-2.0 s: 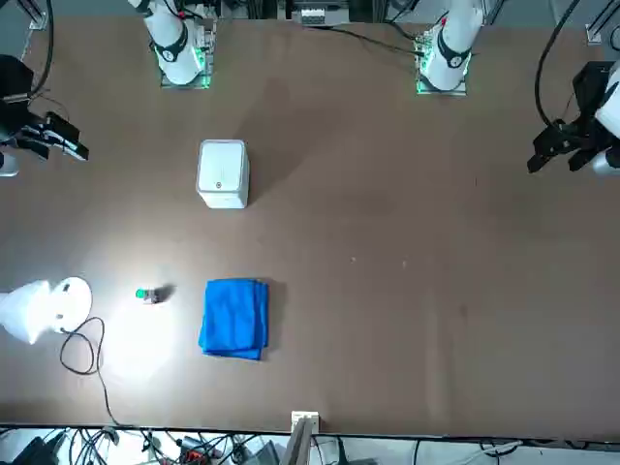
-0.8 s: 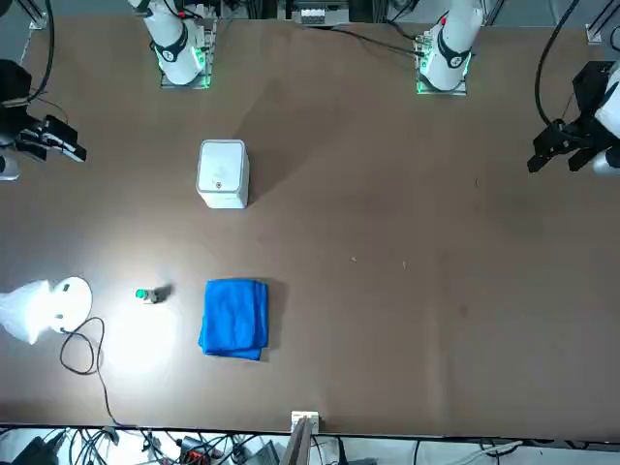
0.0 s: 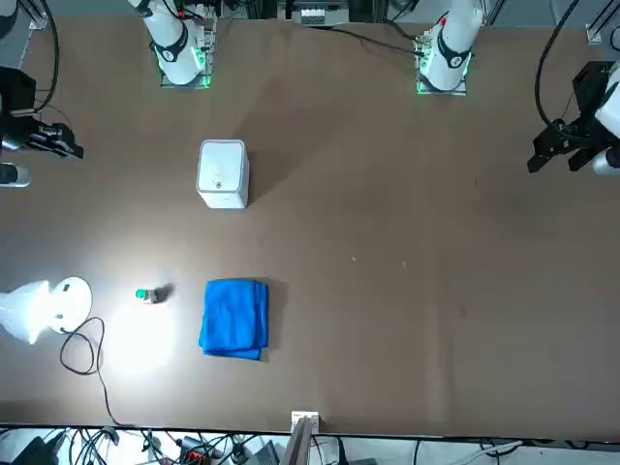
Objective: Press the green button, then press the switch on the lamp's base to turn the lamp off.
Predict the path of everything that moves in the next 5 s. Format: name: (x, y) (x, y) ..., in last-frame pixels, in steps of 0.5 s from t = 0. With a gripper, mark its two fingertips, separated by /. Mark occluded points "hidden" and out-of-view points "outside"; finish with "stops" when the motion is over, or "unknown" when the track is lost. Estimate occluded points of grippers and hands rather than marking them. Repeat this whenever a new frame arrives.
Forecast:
left gripper: (82, 157)/(82, 153) (89, 190)/(89, 186) (108, 244)/(108, 240) (129, 283)/(130, 279) (136, 290)/(137, 286) (140, 291)/(141, 287) (144, 292)/(145, 288) stops

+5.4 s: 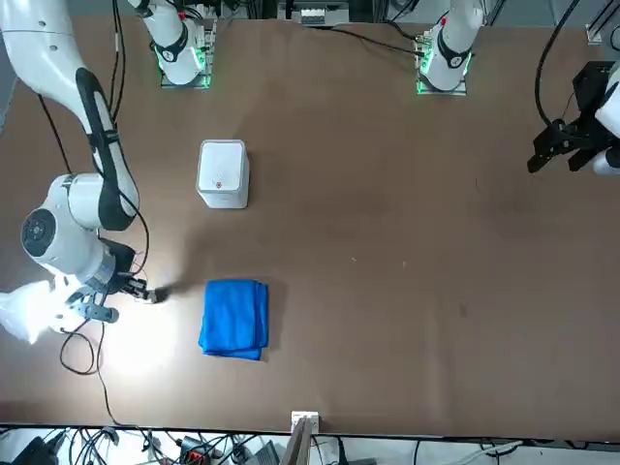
left gripper: (147, 296)/(148, 293) (148, 298)/(149, 294) (148, 298)/(149, 294) (147, 297)/(148, 293) (139, 293)/(140, 289) (124, 269)/(125, 265) (98, 245)/(100, 242) (69, 224)/(71, 220) (40, 228)/(43, 223) (36, 245)/(39, 241) (46, 261)/(48, 258)

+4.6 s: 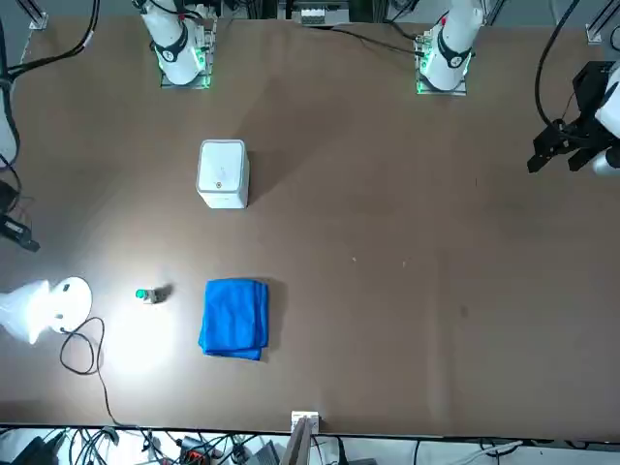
left gripper: (37, 250)/(40, 246) (48, 265)/(51, 262) (60, 280)/(63, 277) (66, 287)/(68, 284) (68, 285)/(71, 282) (70, 286)/(72, 283) (70, 286)/(73, 283) (70, 286)/(73, 283) (71, 287)/(74, 284) (72, 288)/(75, 285) (70, 273)/(73, 270)

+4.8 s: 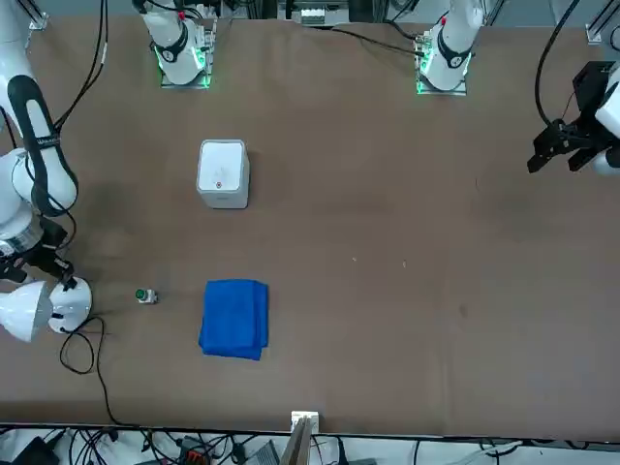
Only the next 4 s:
left gripper: (72, 288)/(75, 285) (68, 259)/(71, 255) (68, 211)/(71, 206) (77, 169)/(79, 164) (94, 163)/(96, 157) (125, 171)/(127, 165) (120, 175)/(122, 170) (105, 169)/(107, 162) (95, 163)/(97, 157)

